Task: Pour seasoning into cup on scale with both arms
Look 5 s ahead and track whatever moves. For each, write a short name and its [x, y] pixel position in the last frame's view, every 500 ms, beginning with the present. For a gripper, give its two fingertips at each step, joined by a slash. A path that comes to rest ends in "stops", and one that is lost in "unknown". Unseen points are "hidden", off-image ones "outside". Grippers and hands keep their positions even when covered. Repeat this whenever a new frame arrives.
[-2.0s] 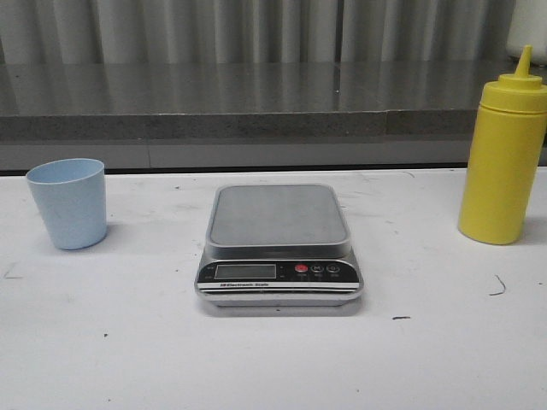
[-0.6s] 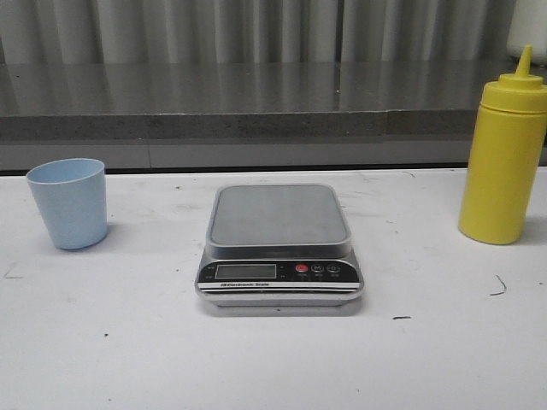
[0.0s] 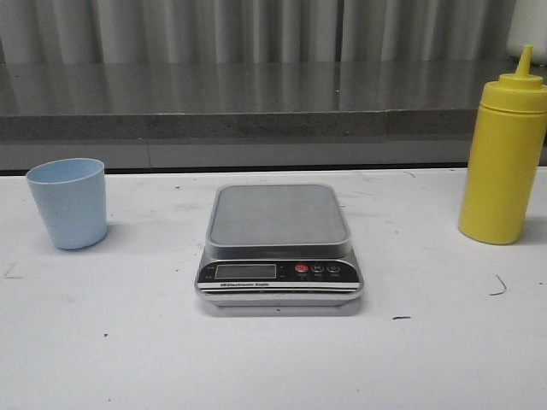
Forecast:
light blue cup: [69, 203] [69, 203] [69, 203] [69, 203] [69, 203] [72, 202] [131, 127] [225, 120] [272, 155] [270, 164] [269, 170]
robot's left gripper: outside outside outside outside [5, 169]/[45, 171] [30, 191]/[39, 191] [77, 122]/[79, 122] [209, 101]/[211, 101] [234, 141]/[236, 142] [233, 147]/[235, 147] [224, 158]/[244, 160]

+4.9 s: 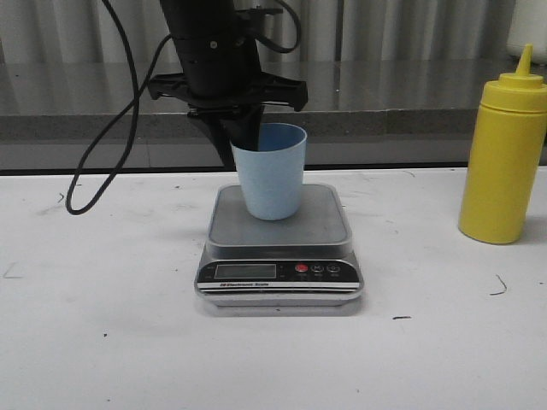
robot's left gripper: [228, 158]/[240, 159] [215, 93]/[246, 95] outside outside outside stops
robot's right gripper: outside outside outside outside outside outside outside [545, 172]/outside [518, 169]/outside [495, 164]/outside [462, 167]/[517, 170]

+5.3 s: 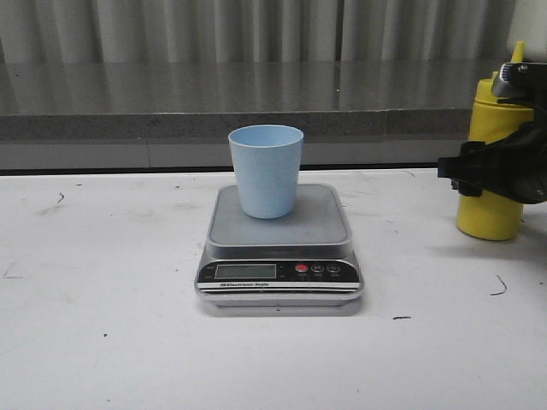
yellow squeeze bottle: [498, 153] [481, 99] [427, 73] [381, 51] [381, 54] [379, 54] [418, 34] [475, 49] [513, 97] [503, 126] [498, 137]
robot's right gripper: [463, 167]/[509, 170] [447, 121]/[492, 110] [425, 77]/[446, 35] [395, 81]/[389, 34] [400, 76]/[379, 34] [399, 73]/[378, 30] [395, 80]/[410, 33] [509, 78]/outside [483, 127]/[530, 113] [463, 146]/[510, 142] [456, 165]/[501, 162]

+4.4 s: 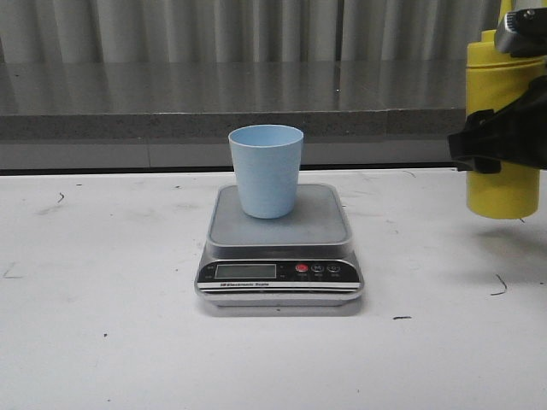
yellow squeeze bottle: [504, 124] [499, 135] [494, 145] [491, 154] stops
robot's right gripper: [467, 142]/[514, 137] [460, 165]/[505, 162] [449, 168]/[493, 165] [461, 164]/[516, 165] [524, 203]/outside outside outside stops

